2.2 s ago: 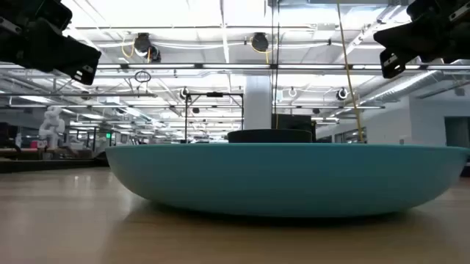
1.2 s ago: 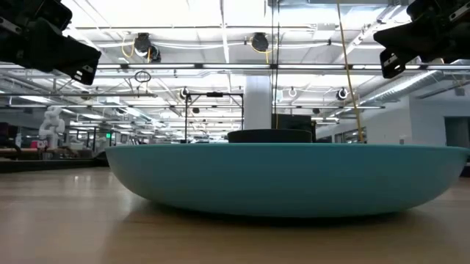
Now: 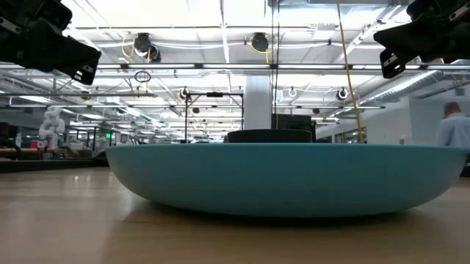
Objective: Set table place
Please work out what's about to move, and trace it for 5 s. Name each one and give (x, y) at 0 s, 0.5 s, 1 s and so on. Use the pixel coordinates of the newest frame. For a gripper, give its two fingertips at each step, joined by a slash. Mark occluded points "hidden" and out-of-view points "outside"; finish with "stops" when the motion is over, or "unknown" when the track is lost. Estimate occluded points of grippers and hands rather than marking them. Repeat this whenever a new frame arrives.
robot's left gripper: (98, 55)/(94, 53) (98, 55)/(94, 53) (98, 55)/(94, 53) (98, 55)/(95, 53) (98, 55)/(95, 53) (100, 56)/(96, 54) (104, 32)/(100, 29) (103, 3)/outside (108, 9)/(105, 5) (155, 17)/(155, 15) (224, 43)/(225, 38)
robot's right gripper: (377, 36)/(377, 36) (377, 36)/(377, 36) (377, 36)/(377, 36) (377, 36)/(377, 36) (377, 36)/(377, 36) (377, 36)/(377, 36) (377, 35)/(377, 35) (377, 18)/(377, 18) (374, 30)/(374, 30) (362, 46)/(362, 46) (365, 50)/(365, 50)

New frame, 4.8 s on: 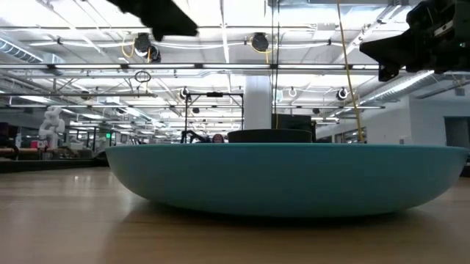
black ribbed bowl: (269, 155) (269, 155) (269, 155) (269, 155) (269, 155) (269, 155) (269, 155) (272, 134) (277, 99) (282, 64) (291, 61)
robot's left gripper: (200, 36)/(200, 31) (244, 56)/(245, 50) (254, 89)/(253, 83) (258, 91)/(245, 91) (259, 122)/(245, 124) (250, 138)/(235, 143) (250, 146)/(237, 152) (245, 148)/(244, 149) (250, 127)/(249, 127) (256, 56)/(255, 56) (258, 44)/(257, 44)
robot's right gripper: (362, 48)/(362, 48) (370, 46)/(370, 46) (370, 49)/(370, 49) (370, 50)/(370, 50) (370, 51)/(370, 51) stops

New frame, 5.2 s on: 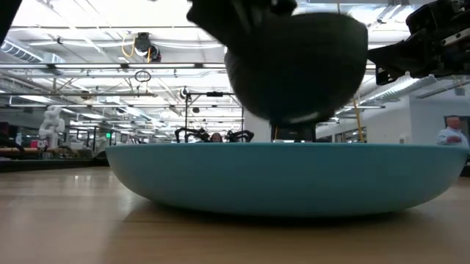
black ribbed bowl: (296, 69) (293, 110) (285, 110) (277, 113) (272, 118) (274, 115) (274, 120) (271, 128) stops
robot's left gripper: (254, 68)/(254, 68) (244, 109)/(243, 109) (224, 100)/(224, 100) (223, 110)/(222, 110) (219, 110)/(217, 109) (225, 102)/(224, 101) (213, 124)/(209, 124) (228, 125)/(204, 124) (243, 72)/(207, 56) (228, 32)/(227, 32) outside

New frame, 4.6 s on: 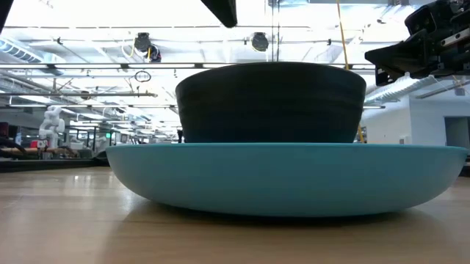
robot's left gripper: (227, 22)/(227, 22) outside (174, 21)/(174, 21) (157, 71)/(157, 71) (157, 73)/(157, 72) (157, 74)/(157, 73) (157, 77)/(157, 76) (157, 64)/(157, 63) (141, 29)/(139, 27) (138, 31)/(137, 29) (139, 35)/(137, 33)
robot's right gripper: (367, 55)/(367, 55) (367, 55)/(367, 55) (364, 55)/(364, 55) (336, 64)/(336, 64) (304, 88)/(304, 88) (264, 96)/(263, 103) (227, 103)/(226, 111) (194, 113)/(194, 122) (190, 131)/(193, 138) (185, 147)/(189, 153) (184, 151)/(188, 154)

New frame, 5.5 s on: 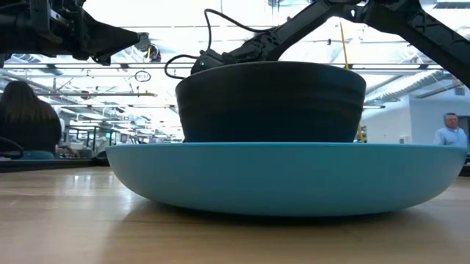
orange plastic utensil: hidden hidden hidden hidden hidden hidden (354, 85) (412, 85) (439, 117) (462, 148) (460, 179)
robot's left gripper: (139, 36)/(137, 35) (139, 36)/(137, 34) (139, 37)/(137, 35) (137, 34)/(135, 33) (134, 33)/(132, 32) (131, 34)/(129, 32) (134, 40)/(133, 39) (134, 39)/(133, 39) (134, 40)/(134, 39) (134, 25)/(133, 25) (131, 11)/(132, 11)
robot's right gripper: (185, 153)/(190, 154) (187, 169)/(191, 170) (187, 170)/(187, 170) (183, 140)/(183, 140) (214, 92)/(214, 93) (275, 77)/(276, 78) (325, 84)/(326, 86) (372, 83)/(373, 85) (420, 107)/(421, 109) (449, 145)/(453, 147) (431, 188)/(435, 190)

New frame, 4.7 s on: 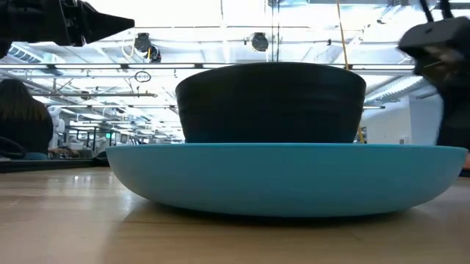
orange plastic utensil: (463, 161) (459, 185) stops
robot's left gripper: (133, 20)/(133, 20) (131, 7)/(131, 8) (131, 7)/(131, 7) (131, 9)/(131, 10) (131, 10)/(131, 10) (133, 14)/(133, 14) (149, 16)/(149, 16) (158, 20)/(158, 20) (191, 51)/(191, 50) (203, 80)/(203, 79) (204, 77)/(203, 76)
robot's right gripper: (437, 161)/(441, 164) (421, 184)/(426, 187) (422, 184)/(429, 186) (428, 184)/(439, 187) (414, 145)/(428, 152) (376, 76)/(380, 81) (361, 47)/(361, 47) (372, 15)/(372, 15) (363, 36)/(363, 36) (361, 51)/(361, 51) (361, 58)/(361, 58)

